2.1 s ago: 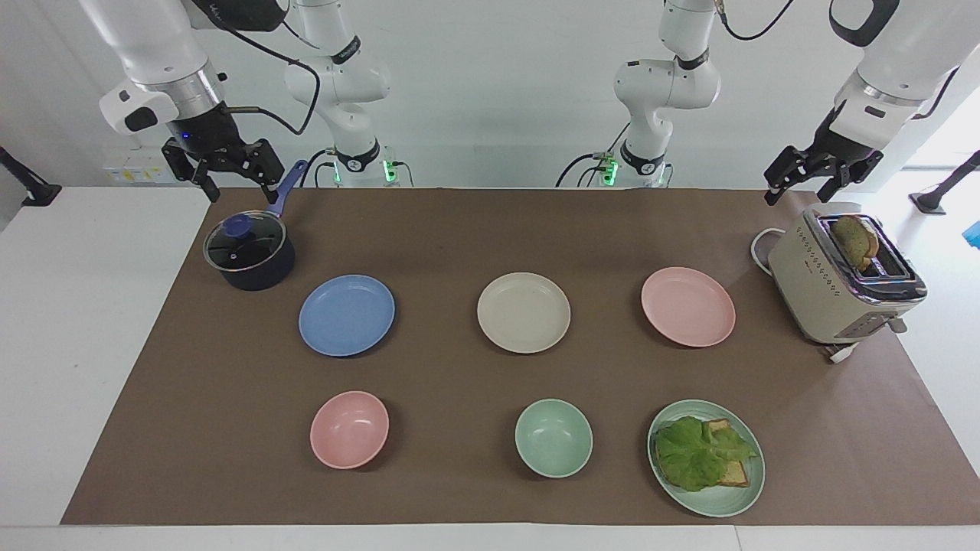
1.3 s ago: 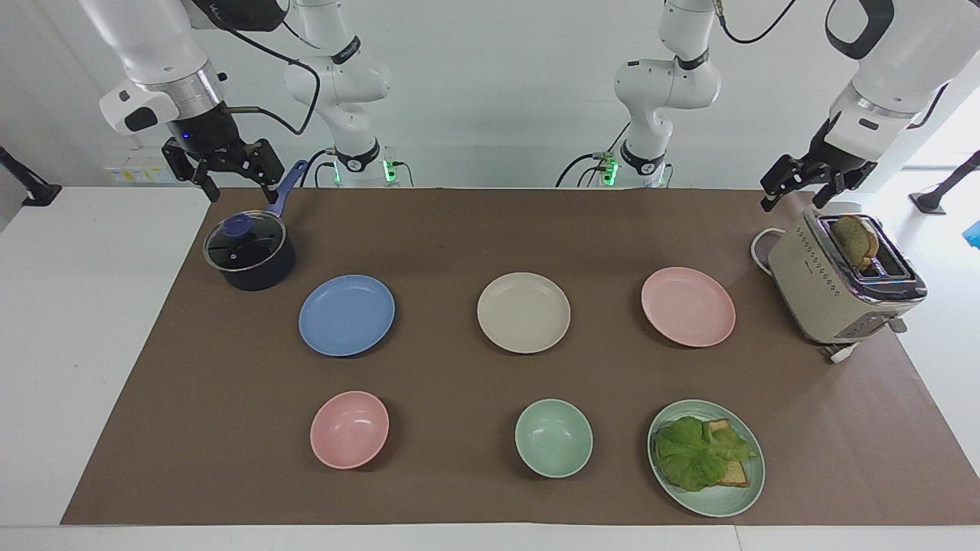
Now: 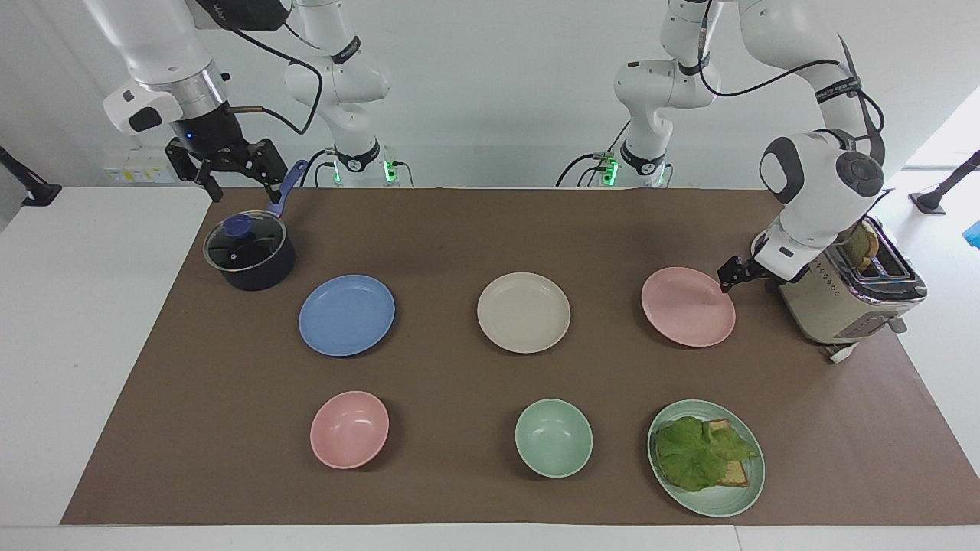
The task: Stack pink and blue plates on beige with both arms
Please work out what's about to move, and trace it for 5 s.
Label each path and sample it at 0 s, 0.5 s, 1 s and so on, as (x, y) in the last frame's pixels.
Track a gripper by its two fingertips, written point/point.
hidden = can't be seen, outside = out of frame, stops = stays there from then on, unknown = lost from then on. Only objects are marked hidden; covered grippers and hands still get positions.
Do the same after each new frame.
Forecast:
pink plate: (688, 306) (688, 306) (688, 306) (688, 306) (684, 298) (678, 291) (655, 289) (608, 295) (563, 302) (529, 309) (532, 313)
right gripper: (723, 291)/(758, 283) (715, 300)/(750, 295) (712, 301)/(743, 300) (721, 302)/(728, 301) (723, 293)/(727, 294) (719, 283)/(724, 285) (696, 281)/(701, 284) (650, 283)/(654, 286) (605, 288)/(609, 291) (570, 293)/(575, 296) (572, 297)/(576, 300)

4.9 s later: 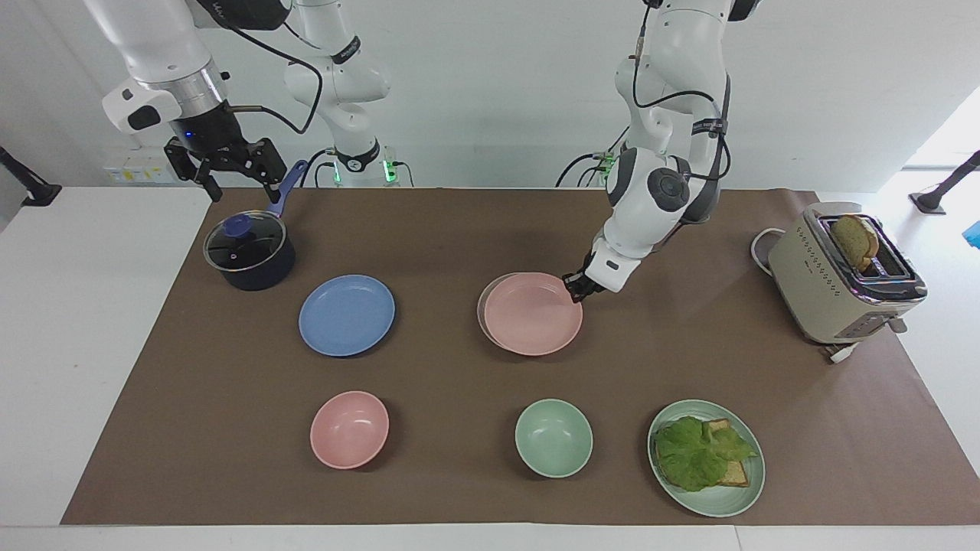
left gripper: (217, 201)/(277, 202) (216, 201)/(274, 202) (213, 201)/(272, 203) (210, 200)/(269, 203) (209, 200)/(269, 203) (218, 212)/(274, 214) (239, 256)/(290, 257) (264, 296)/(310, 299) (275, 300)/(313, 304) (287, 305)/(315, 309) (296, 309)/(308, 309)
right gripper: (573, 297)/(577, 300) (568, 297)/(573, 300) (560, 300)/(583, 298) (572, 300)/(611, 294) (624, 295)/(668, 289) (697, 279)/(743, 273) (742, 257)/(792, 250) (763, 225)/(817, 219) stops

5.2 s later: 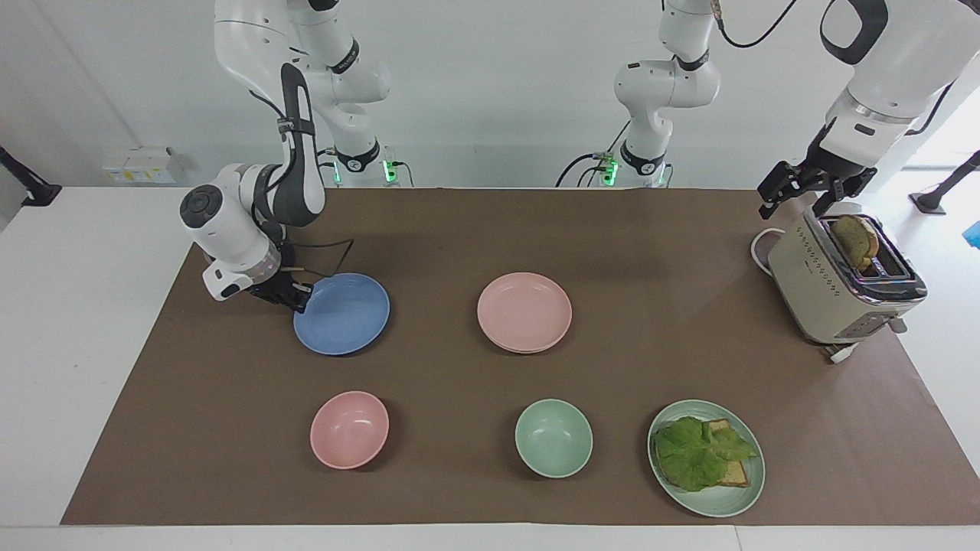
blue plate: (341, 314) (349, 308) (378, 294) (422, 286) (472, 285) (515, 291) (525, 300) (527, 300) (522, 306) stops
left gripper: (300, 311)/(305, 309) (300, 305)/(305, 303) (326, 293)/(331, 292) (370, 285)/(375, 285) (421, 282)/(426, 282) (467, 288)/(471, 288) (477, 299)/(482, 299) (480, 303)/(484, 302) (473, 310)/(483, 307) (451, 313)/(486, 303) (395, 306)/(445, 298)

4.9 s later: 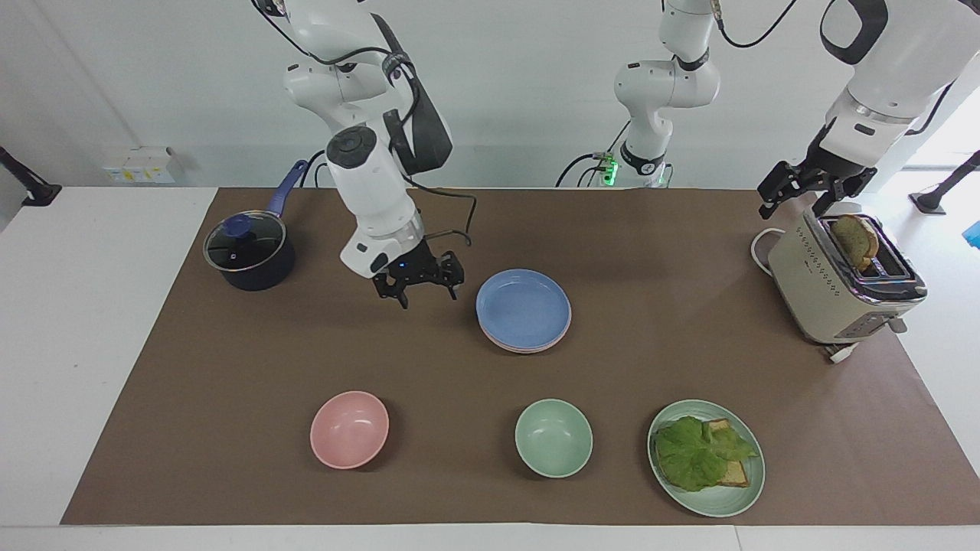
left gripper: (406, 308)/(455, 298) (341, 285)/(398, 285) (277, 237)/(344, 247) (242, 202)/(301, 209) (200, 168)/(255, 178) (207, 175)/(261, 185) stops

